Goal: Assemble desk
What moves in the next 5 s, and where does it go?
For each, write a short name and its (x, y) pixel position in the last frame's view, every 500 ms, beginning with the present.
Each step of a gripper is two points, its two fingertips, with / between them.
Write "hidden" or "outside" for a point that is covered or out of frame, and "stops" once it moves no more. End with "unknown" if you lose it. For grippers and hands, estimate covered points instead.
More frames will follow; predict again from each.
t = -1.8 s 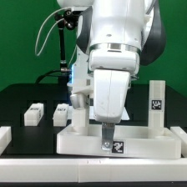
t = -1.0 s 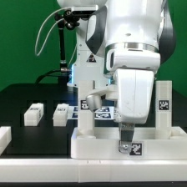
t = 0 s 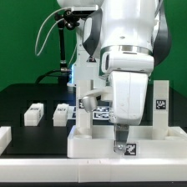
white desk top: (128, 143) (130, 145) (131, 147) stops
gripper: (119, 151)/(119, 151) (126, 158)/(125, 157) (126, 159)/(124, 156) (127, 161)/(122, 155) (126, 161)/(121, 155) (105, 103)/(106, 104) (92, 100)/(108, 103) (46, 69)/(76, 74) (7, 73)/(42, 75) (5, 82)/(41, 83) (10, 98)/(40, 97)

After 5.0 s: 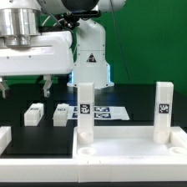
white desk leg: (61, 115) (61, 115) (61, 115) (61, 115) (61, 115) (61, 115) (61, 115) (62, 115) (62, 115) (65, 115) (64, 99)
gripper: (10, 98)/(40, 97) (25, 102)/(51, 98) (34, 104)/(59, 99) (34, 104)/(58, 102) (33, 105)/(56, 107) (35, 108)/(57, 111) (47, 111)/(69, 115) (47, 113)/(69, 117) (48, 115)/(69, 119) (54, 116)/(63, 118) (53, 115)/(63, 117)

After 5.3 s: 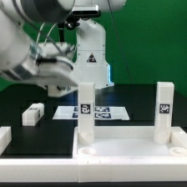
white desk leg: (63, 87) (76, 74) (95, 70) (112, 68) (116, 57) (129, 72) (153, 84) (172, 100) (179, 106) (185, 106) (183, 105)
gripper: (50, 95)/(60, 96) (54, 74)/(64, 74) (90, 56)/(101, 56) (101, 56)/(113, 56) (106, 34)/(121, 33) (121, 48)/(137, 47) (145, 59)/(163, 58) (160, 69)/(177, 68) (169, 79)/(185, 78) (181, 77)/outside (178, 77)/outside

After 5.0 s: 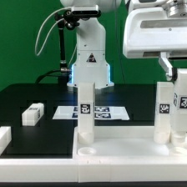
white desk leg: (183, 105) (181, 113) (185, 114) (185, 114) (183, 113) (183, 115) (183, 119) (182, 122) (181, 123) stops
gripper: (178, 77)/outside (175, 87)/outside (181, 87)/outside (181, 88)/outside (177, 85)/outside (178, 89)/outside (179, 93)/outside (178, 93)/outside (168, 93)/outside (167, 93)/outside (171, 91)/outside

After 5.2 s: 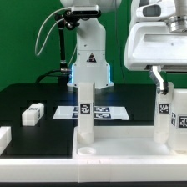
white desk leg: (181, 123) (181, 123) (181, 123) (181, 123) (180, 123) (180, 123) (185, 124) (181, 124) stops
gripper: (169, 91)/outside (158, 92)/outside (157, 93)/outside (164, 96)/outside (172, 96)/outside (172, 97)/(185, 99) (185, 97)/outside (181, 97)/outside (177, 99)/outside (166, 104)/outside (166, 105)/outside

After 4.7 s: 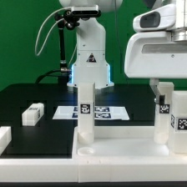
white desk top: (131, 148) (131, 148) (131, 148) (131, 148) (131, 148) (131, 148) (131, 148) (132, 147) (123, 144) (120, 143) (120, 143)
white desk leg: (181, 124) (180, 124) (179, 124) (180, 125) (181, 125) (181, 125) (181, 125) (182, 125) (172, 124) (168, 124) (169, 124)
gripper: (166, 105)/outside (171, 105)/outside (176, 105)/outside (181, 105)/outside (178, 101)/outside (171, 105)/outside (168, 109)/outside (174, 110)/outside (156, 112)/(162, 115) (154, 110)/(162, 113) (157, 112)/outside

